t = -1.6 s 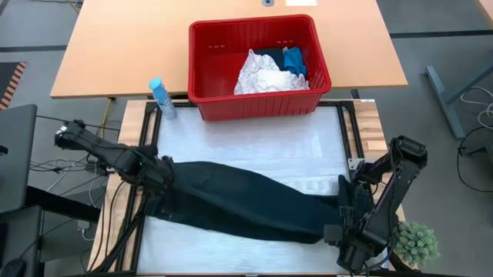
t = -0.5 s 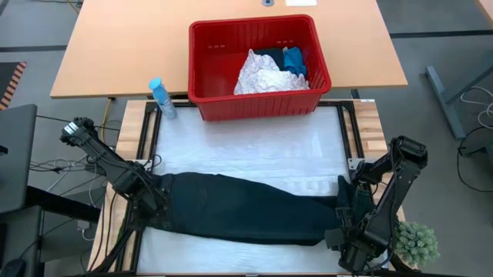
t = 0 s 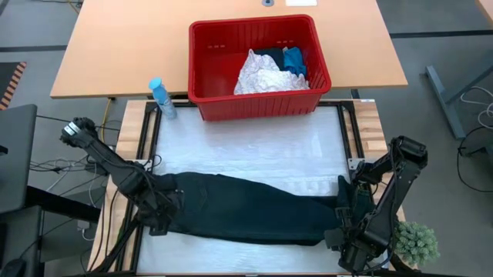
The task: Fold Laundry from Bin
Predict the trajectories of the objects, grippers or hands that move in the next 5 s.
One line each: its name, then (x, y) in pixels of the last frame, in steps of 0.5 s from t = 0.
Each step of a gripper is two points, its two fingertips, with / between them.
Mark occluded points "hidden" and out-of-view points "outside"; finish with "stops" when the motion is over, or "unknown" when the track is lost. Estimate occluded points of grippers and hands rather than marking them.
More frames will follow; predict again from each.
dark denim jeans: (261, 211) (261, 212) (261, 213) (262, 213) (263, 212) (265, 197) (267, 182) (267, 186) stops
robot's left gripper: (177, 212)/(175, 222) (171, 223)/(170, 229) (164, 221)/(164, 226) (163, 221)/(163, 226) (165, 219)/(165, 224) (176, 203)/(176, 208) (175, 197)/(175, 202) (165, 200)/(165, 205) stops
robot's right gripper: (339, 239)/(339, 237) (339, 244)/(339, 241) (344, 250)/(342, 239) (319, 235)/(318, 231) (320, 227)/(320, 227) (318, 201)/(318, 201) (311, 181)/(311, 180) (314, 175)/(315, 175) (326, 186)/(334, 183) (324, 184)/(333, 179) (328, 175)/(337, 169)

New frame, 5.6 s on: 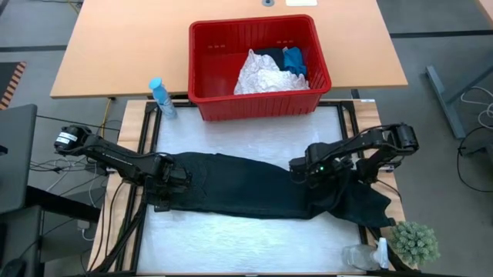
robot's left gripper: (167, 196)/(167, 204) (167, 196)/(167, 204) (168, 196)/(167, 204) (168, 195)/(168, 203) (165, 196)/(165, 204) (166, 198)/(167, 205) (194, 192)/(196, 199) (238, 148)/(240, 154) (261, 159)/(262, 163) (268, 156)/(266, 158) (269, 162)/(268, 166)
robot's right gripper: (334, 178)/(336, 177) (317, 158)/(317, 158) (302, 141)/(303, 140) (310, 166)/(310, 165) (332, 171)/(332, 170) (310, 143)/(310, 142) (302, 166)/(302, 166) (300, 186)/(299, 186) (294, 187)/(293, 186) (292, 182)/(292, 182) (289, 177)/(288, 176)

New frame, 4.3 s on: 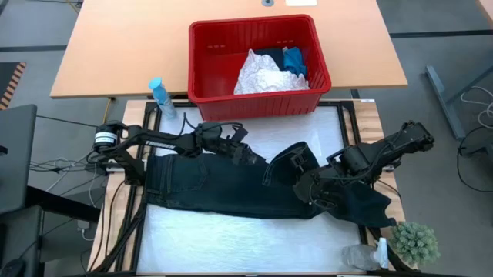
robot's left gripper: (266, 160)/(265, 162) (271, 157)/(270, 160) (267, 162)/(268, 166) (263, 171)/(264, 172) (258, 171)/(258, 171) (241, 162)/(241, 162) (235, 159)/(235, 159) (231, 164)/(231, 164) (220, 170)/(220, 170) (205, 174)/(205, 174) (193, 180)/(193, 180)
robot's right gripper: (293, 186)/(293, 185) (289, 177)/(289, 176) (289, 179)/(289, 178) (284, 179)/(283, 177) (289, 174)/(289, 167) (303, 176)/(305, 170) (295, 187)/(299, 174) (299, 177)/(299, 176) (289, 170)/(289, 170) (274, 165)/(274, 165) (261, 168)/(261, 168)

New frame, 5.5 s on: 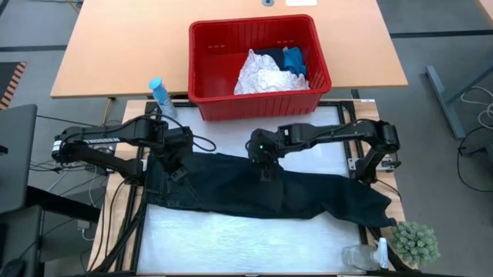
robot's left gripper: (180, 181)/(180, 181) (175, 182)/(175, 182) (172, 182)/(172, 182) (177, 182)/(177, 182) (193, 178)/(193, 178) (210, 167)/(210, 167) (216, 151)/(216, 151) (215, 141)/(215, 141) (217, 143)/(217, 143) (199, 166)/(199, 166) (190, 172)/(190, 172)
robot's right gripper: (256, 162)/(256, 162) (253, 144)/(253, 144) (267, 161)/(266, 157) (253, 163)/(251, 159) (230, 170)/(228, 164) (226, 174)/(223, 161) (228, 169)/(228, 156) (227, 163)/(229, 150) (229, 148)/(230, 143) (226, 149)/(226, 149) (215, 151)/(215, 150)

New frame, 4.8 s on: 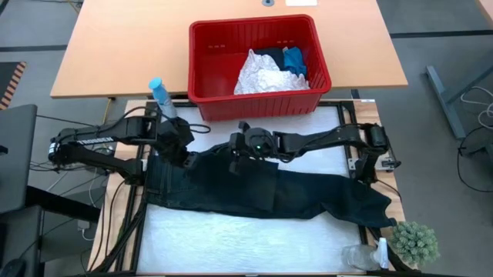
robot's left gripper: (197, 169)/(197, 169) (186, 176)/(186, 176) (194, 179)/(194, 179) (205, 181)/(205, 181) (208, 180)/(208, 180) (187, 186)/(187, 186) (180, 185)/(180, 185) (172, 183)/(177, 185) (156, 181)/(163, 183) (182, 172)/(187, 174) (187, 182)/(192, 185)
robot's right gripper: (219, 147)/(219, 147) (206, 156)/(206, 155) (205, 154)/(205, 153) (208, 149)/(208, 149) (209, 147)/(209, 147) (209, 151)/(209, 150) (209, 155)/(209, 153) (209, 159)/(209, 151) (215, 164)/(214, 153) (243, 201)/(237, 190) (254, 214)/(250, 202)

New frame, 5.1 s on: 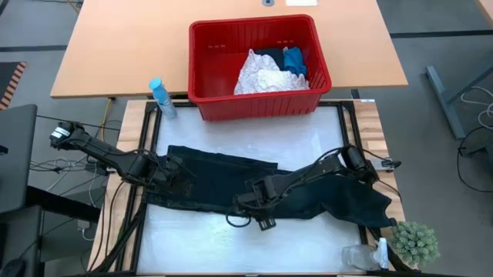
robot's left gripper: (187, 182)/(192, 185) (187, 185)/(192, 188) (185, 190)/(190, 192) (184, 193)/(189, 195) (169, 184)/(174, 186) (158, 186)/(168, 188) (159, 192)/(171, 191) (159, 191)/(170, 191) (170, 199)/(171, 198) (167, 202)/(167, 202) (156, 201)/(156, 201)
robot's right gripper: (257, 215)/(253, 203) (263, 210)/(259, 199) (262, 204)/(262, 204) (265, 206)/(265, 205) (266, 208)/(265, 207) (265, 208)/(265, 208) (265, 207)/(265, 207) (265, 207)/(264, 207) (265, 207)/(264, 207) (266, 206)/(266, 206) (269, 202)/(269, 201)

